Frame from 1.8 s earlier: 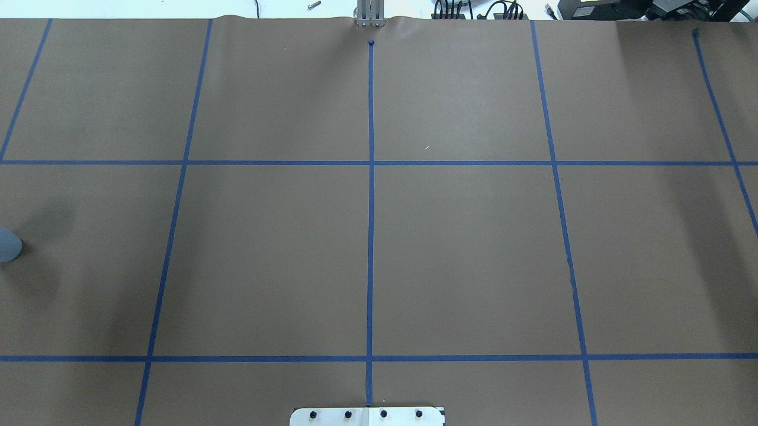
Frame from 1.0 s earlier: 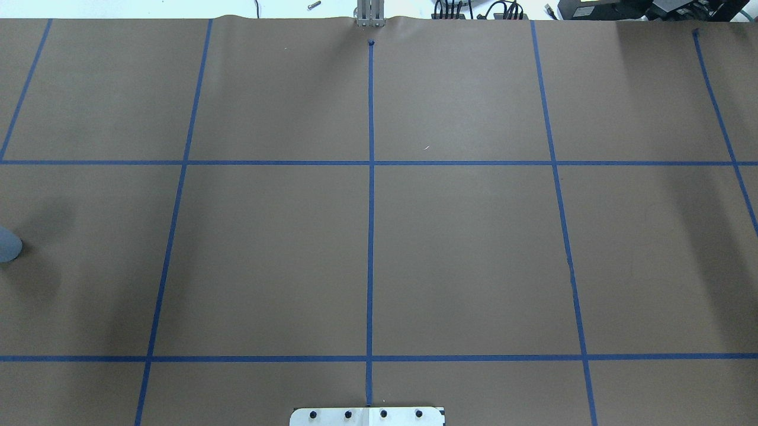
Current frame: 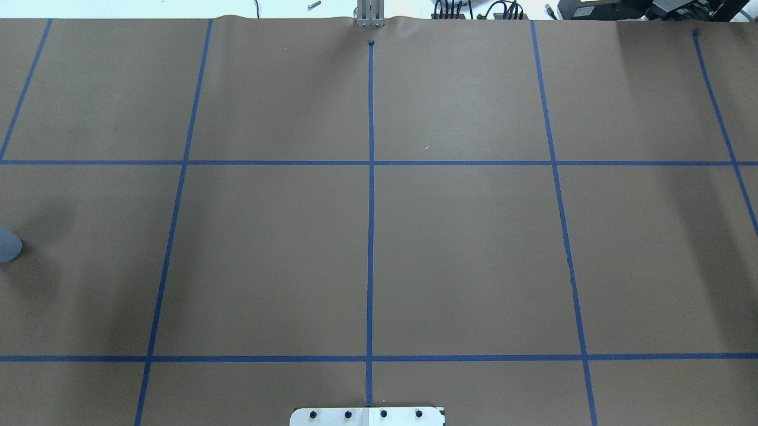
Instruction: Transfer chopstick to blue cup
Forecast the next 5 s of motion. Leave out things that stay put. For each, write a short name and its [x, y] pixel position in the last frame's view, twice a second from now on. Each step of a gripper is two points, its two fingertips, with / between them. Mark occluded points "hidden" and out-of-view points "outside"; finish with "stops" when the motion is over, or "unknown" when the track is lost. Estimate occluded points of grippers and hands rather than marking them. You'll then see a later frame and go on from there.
blue cup: [4, 243] [4, 243] [4, 243] [4, 243] [4, 243] [4, 242] [7, 238] [17, 203] [111, 135] [251, 113] [354, 139]
robot's left gripper: outside outside outside outside outside outside outside outside [65, 114]/[67, 114] [244, 119]/[247, 118] [341, 146]/[343, 145]

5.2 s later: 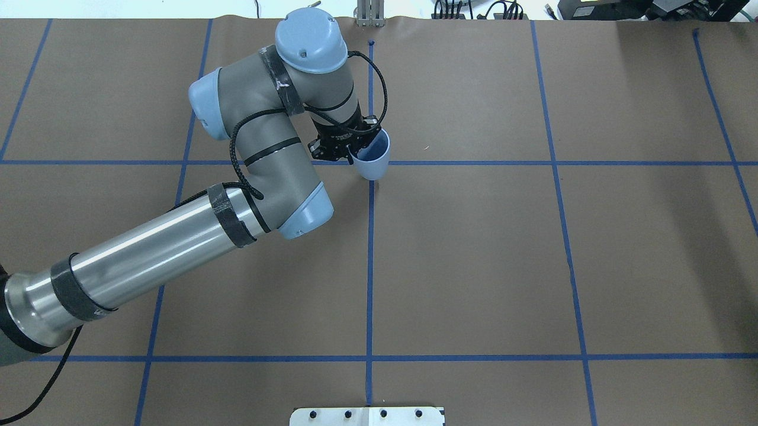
blue cup: [371, 154] [370, 164] [365, 168] stops
robot's left gripper: [351, 159]/[353, 158] [351, 168]/[353, 167] [347, 173]/[350, 172] [324, 176]/[359, 162] [291, 143]/[338, 126] [285, 134]/[332, 118] [284, 132]/[331, 115] [274, 119]/[321, 104] stops

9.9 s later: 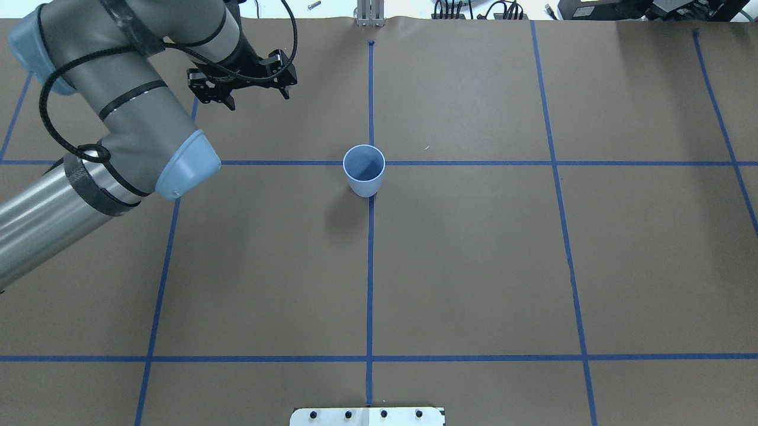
pink chopstick: hidden hidden hidden [573, 85] [515, 97] [443, 99] [398, 102] [380, 104] [376, 120] [374, 133] [374, 138]
robot's left gripper: [235, 104]/[284, 95] [145, 70]/[195, 70] outside/[34, 68] outside outside outside stops
robot's right gripper: outside outside outside [648, 6]/[654, 7] [523, 55]/[528, 56] [455, 56]/[460, 57] [404, 61]/[409, 63] [388, 64]/[393, 66] [383, 83]/[387, 84] [379, 102]/[384, 103] [372, 110]/[386, 113]

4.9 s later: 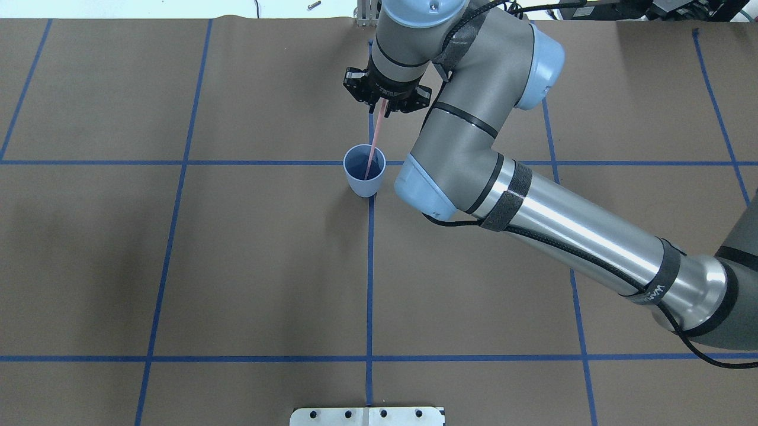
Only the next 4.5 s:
robot's right gripper: [375, 110]/[384, 113] [361, 98]/[408, 111] [465, 94]/[520, 96] [659, 103]/[716, 97] outside outside outside outside outside outside

